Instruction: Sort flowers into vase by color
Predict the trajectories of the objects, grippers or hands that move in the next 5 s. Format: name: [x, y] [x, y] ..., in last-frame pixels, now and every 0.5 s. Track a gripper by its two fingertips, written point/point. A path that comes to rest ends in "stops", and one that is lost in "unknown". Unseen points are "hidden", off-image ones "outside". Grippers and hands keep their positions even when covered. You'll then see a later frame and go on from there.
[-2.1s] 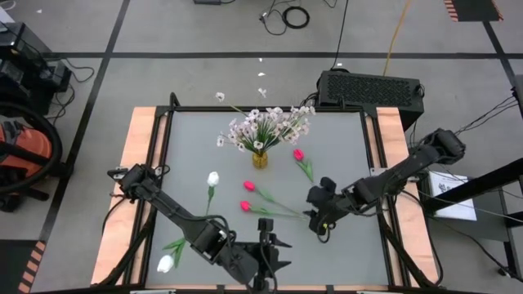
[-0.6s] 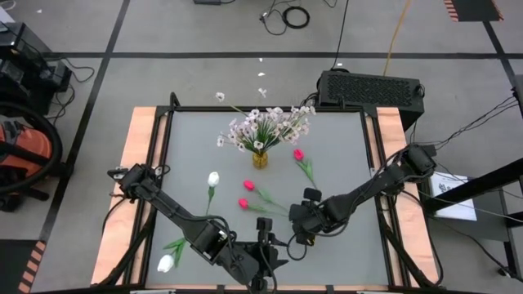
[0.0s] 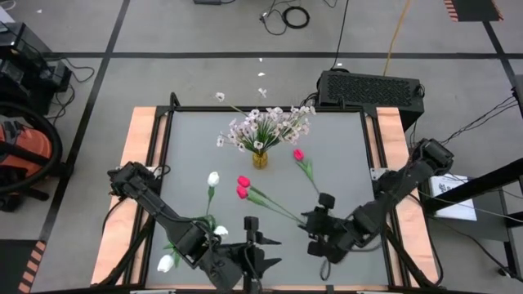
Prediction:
pink tulip: [263, 196] [282, 198] [287, 195] [290, 198] [292, 207] [294, 215] [297, 215] [302, 210] [306, 205] stops
pink tulip: [261, 203] [282, 209] [284, 207] [288, 210] [294, 217] [300, 223] [303, 226] stops
small clear glass vase: [307, 225] [313, 236] [304, 231] [300, 229] [301, 228] [302, 227] [305, 227] [309, 228] [314, 229] stops
robot's left gripper: [281, 243]/[281, 258] [272, 248]/[273, 264] [273, 245]/[273, 261] [272, 247]/[272, 263] [271, 248]/[271, 263] [271, 248]/[271, 264] stops
robot's right gripper: [300, 224]/[301, 216] [308, 236]/[311, 227] [298, 231]/[303, 223] [294, 229]/[300, 221] [297, 235]/[302, 226] [300, 237]/[305, 228] [309, 235]/[316, 222] [314, 238]/[322, 222] [327, 225]/[334, 212] [329, 214]/[334, 208] [335, 210]/[335, 210]

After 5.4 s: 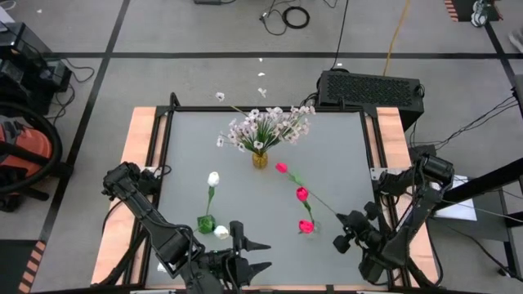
pink tulip: [306, 205] [304, 211] stops
pink tulip: [302, 185] [295, 188] [284, 185] [283, 181] [280, 185] [279, 197] [279, 212] [286, 209] [303, 202] [319, 195] [328, 184]
robot's left gripper: [270, 248]/[270, 264] [270, 243]/[272, 259] [262, 222]/[267, 238] [276, 208]/[279, 226] [292, 199]/[295, 216] [303, 207]/[304, 218] [300, 211]/[300, 211] [301, 216]/[301, 216] [303, 208]/[303, 210] [296, 201]/[297, 225] [281, 215]/[282, 241]
robot's right gripper: [338, 213]/[338, 213] [341, 224]/[341, 224] [333, 214]/[333, 214] [337, 216]/[337, 216] [332, 218]/[332, 218] [331, 218]/[331, 218] [329, 233]/[331, 222] [304, 222]/[305, 203] [300, 207]/[300, 206] [328, 204]/[328, 204] [332, 198]/[332, 198]

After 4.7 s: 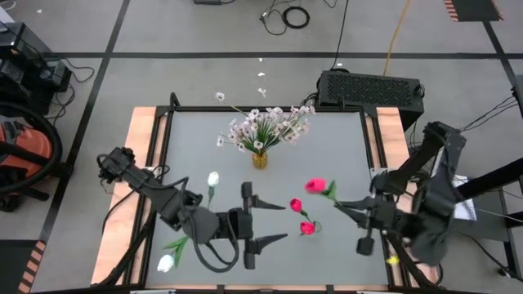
pink tulip: [302, 212] [302, 212] [302, 212] [302, 212] [302, 212] [305, 212] [310, 213] stops
pink tulip: [326, 192] [329, 178] [319, 179] [316, 182] [315, 184] [312, 187] [309, 191] stops
robot's left gripper: [286, 208]/[288, 233] [278, 215]/[280, 240] [276, 214]/[277, 238] [273, 216]/[275, 240] [273, 215]/[275, 239] [275, 215]/[277, 238] [276, 211]/[280, 232] [284, 205]/[288, 224] [291, 199]/[295, 217] [294, 209]/[296, 229] [295, 216]/[297, 238]
robot's right gripper: [336, 203]/[336, 203] [327, 198]/[327, 198] [315, 200]/[315, 200] [312, 199]/[312, 199] [313, 201]/[313, 201] [314, 209]/[315, 208] [313, 211]/[317, 205] [318, 219]/[321, 212] [319, 214]/[322, 207] [315, 210]/[318, 204] [315, 203]/[315, 203]

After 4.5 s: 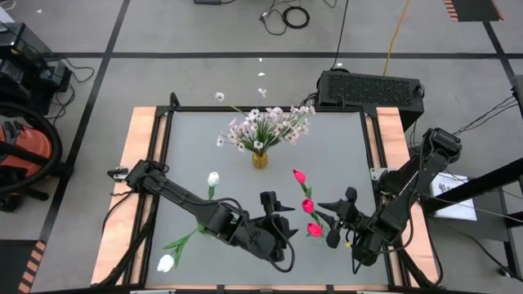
pink tulip: [312, 213] [312, 213] [312, 213] [312, 213] [312, 212] [312, 213] [314, 214] [321, 217] stops
pink tulip: [315, 231] [315, 231] [315, 231] [315, 231] [314, 230] [315, 232] [318, 235] [322, 239] [326, 245] stops
pink tulip: [307, 192] [307, 192] [307, 192] [307, 191] [308, 189] [312, 194] [318, 203] [328, 210] [341, 214] stops
robot's left gripper: [294, 209]/[296, 229] [295, 216]/[297, 238] [279, 219]/[282, 240] [255, 217]/[259, 242] [247, 208]/[252, 231] [246, 207]/[251, 230] [246, 207]/[251, 231] [247, 203]/[252, 226] [258, 185]/[263, 202] [255, 161]/[258, 171] [238, 131]/[238, 131]
robot's right gripper: [315, 210]/[318, 204] [315, 203]/[315, 203] [320, 209]/[320, 209] [319, 204]/[321, 198] [307, 205]/[309, 196] [311, 199]/[311, 198] [322, 205]/[322, 205] [323, 220]/[324, 216] [331, 217]/[333, 205] [352, 210]/[348, 192] [363, 173]/[363, 172]

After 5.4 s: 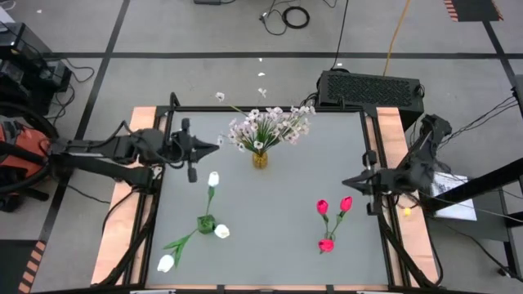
robot's left gripper: [220, 147]/[220, 148] [210, 165]/[210, 165] [208, 174]/[208, 174] [207, 178]/[207, 178] [207, 176]/[207, 176] stops
robot's right gripper: [343, 183]/[343, 183] [331, 191]/[331, 191] [328, 195]/[328, 195] [326, 188]/[326, 188] [328, 185]/[328, 185] [327, 179]/[327, 179] stops

